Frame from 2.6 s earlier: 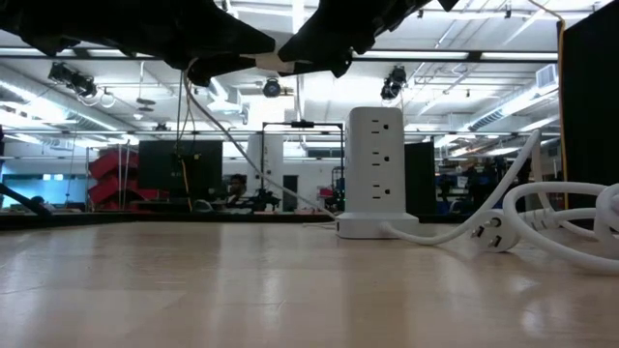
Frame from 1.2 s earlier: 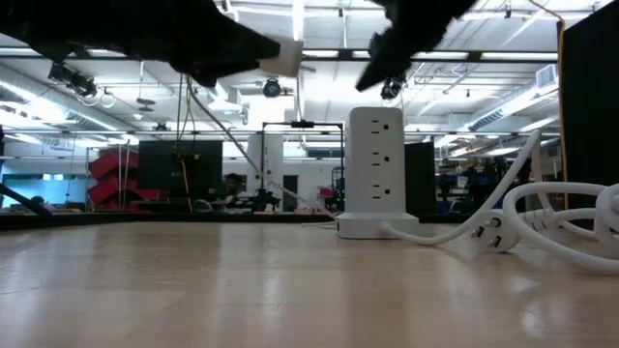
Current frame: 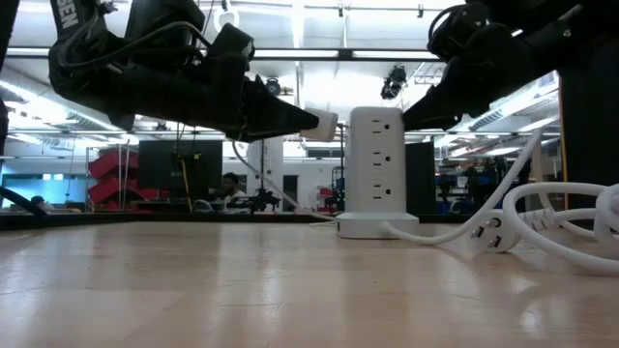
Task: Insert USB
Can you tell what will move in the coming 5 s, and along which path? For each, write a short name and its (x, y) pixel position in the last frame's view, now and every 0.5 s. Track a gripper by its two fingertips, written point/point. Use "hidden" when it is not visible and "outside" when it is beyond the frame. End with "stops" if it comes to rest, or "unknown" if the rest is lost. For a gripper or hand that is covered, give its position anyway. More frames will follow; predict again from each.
robot's left gripper: (315, 124)/(318, 121) (318, 115)/(321, 111) (320, 129)/(322, 125) (314, 136)/(317, 133) (310, 140)/(313, 137) (312, 137)/(314, 134) (312, 141)/(314, 138) (311, 145)/(313, 142) (314, 143)/(315, 139) stops
robot's right gripper: (400, 119)/(395, 126) (400, 117)/(394, 125) (399, 116)/(394, 125) (400, 115)/(394, 126) (400, 115)/(394, 126) (398, 103)/(390, 116) (390, 98)/(381, 107) (363, 123)/(358, 130) (367, 130)/(361, 144) (359, 134)/(353, 144) (361, 129)/(352, 140)

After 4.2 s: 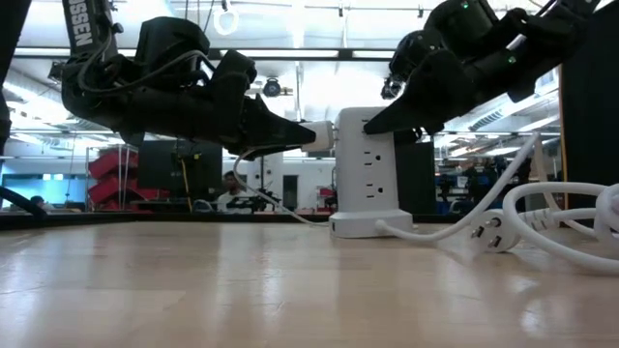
robot's left gripper: (314, 143)/(315, 139) (314, 142)/(315, 138) (319, 141)/(318, 135) (327, 145)/(327, 139) (329, 141)/(328, 136) (329, 140)/(329, 135) (333, 124)/(334, 112) (313, 70)/(311, 52) (298, 82)/(295, 65) (266, 59)/(267, 55) (225, 32)/(225, 32)
robot's right gripper: (363, 131)/(356, 144) (360, 134)/(353, 144) (359, 131)/(352, 142) (359, 133)/(353, 143) (357, 131)/(350, 142) (358, 133)/(351, 143) (355, 132)/(349, 142) (371, 132)/(363, 147) (403, 72)/(392, 97) (440, 47)/(435, 59) (479, 23)/(478, 24)

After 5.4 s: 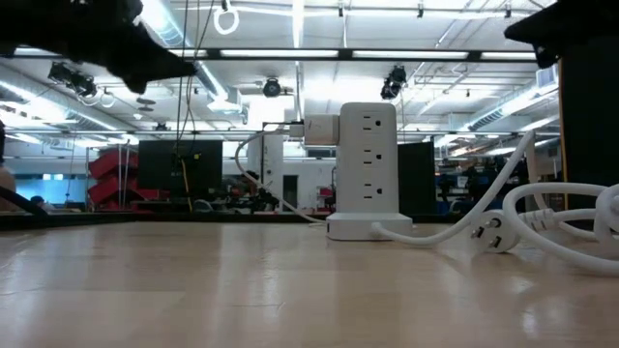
robot's left gripper: (196, 68)/(196, 68) (164, 53)/(164, 53) (159, 74)/(159, 74) (163, 90)/(163, 90) (169, 99)/(169, 99) stops
robot's right gripper: (507, 32)/(506, 32) (502, 21)/(502, 21) (480, 87)/(480, 87) (478, 97)/(478, 97) (481, 103)/(481, 103) stops

